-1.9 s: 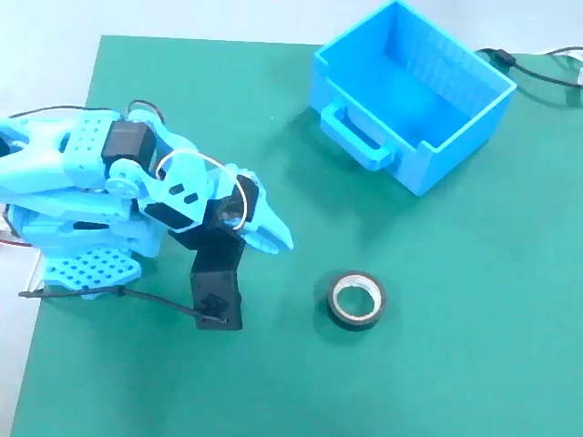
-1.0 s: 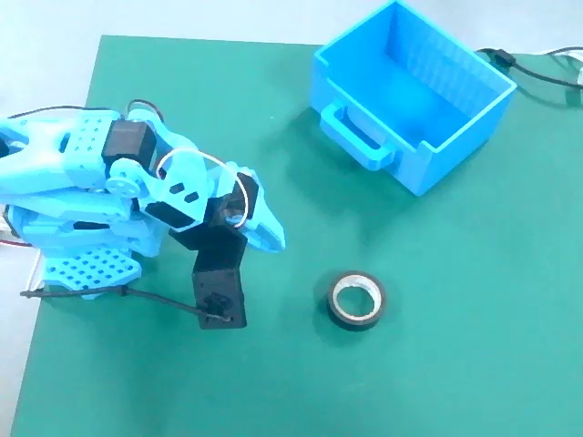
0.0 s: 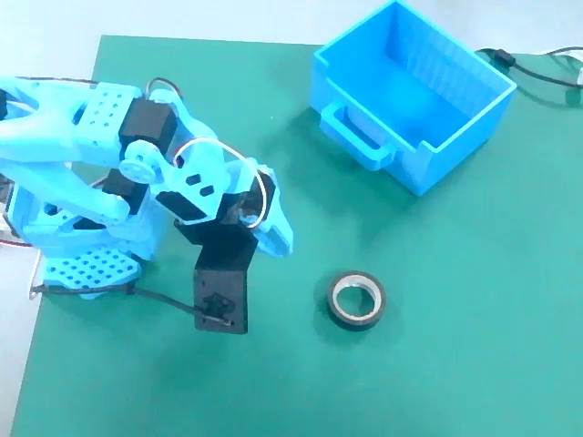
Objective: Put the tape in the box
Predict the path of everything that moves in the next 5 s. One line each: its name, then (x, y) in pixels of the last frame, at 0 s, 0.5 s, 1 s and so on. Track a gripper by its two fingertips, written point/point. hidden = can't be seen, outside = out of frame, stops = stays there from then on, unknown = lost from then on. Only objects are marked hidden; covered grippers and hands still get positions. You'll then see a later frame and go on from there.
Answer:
black tape roll: (356, 300) (356, 300) (356, 300) (356, 300) (356, 300) (356, 300) (356, 300) (370, 284) (387, 264) (404, 244) (437, 138)
gripper: (288, 254)/(290, 254) (294, 264)/(296, 265) (307, 267)/(320, 269) (312, 279)/(347, 287) (308, 286)/(344, 295) (316, 295)/(350, 304) (314, 295)/(347, 303) (325, 297)/(328, 297) (331, 296)/(333, 296) (362, 264)/(365, 265) (414, 146)/(417, 145)

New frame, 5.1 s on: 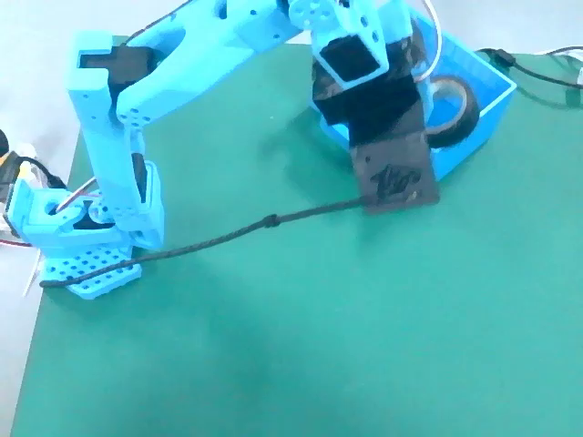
black tape roll: (445, 112) (437, 57) (423, 58) (416, 56) (412, 90) (411, 104) stops
gripper: (416, 124)/(419, 123) (416, 73)/(418, 72) (405, 67)/(407, 66) (403, 64)/(405, 63) (402, 64)/(404, 62) (404, 64)/(432, 44) (404, 64)/(434, 42) (412, 82)/(445, 63) (406, 116)/(447, 101) (364, 158)/(406, 147) (317, 221)/(353, 215)

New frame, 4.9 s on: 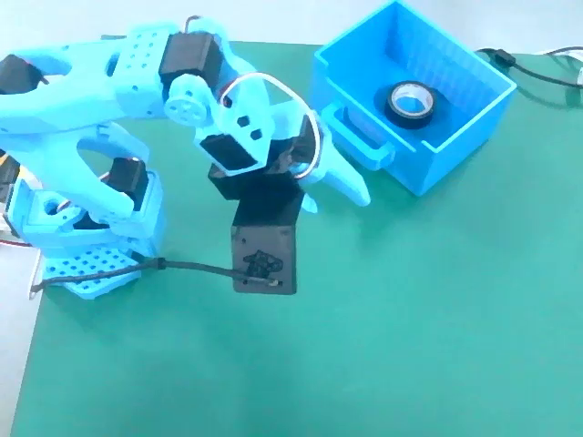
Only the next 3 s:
gripper: (325, 213)/(363, 208) (301, 231)/(334, 224) (286, 246)/(310, 240) (279, 252)/(284, 251) (279, 251)/(279, 251) stops

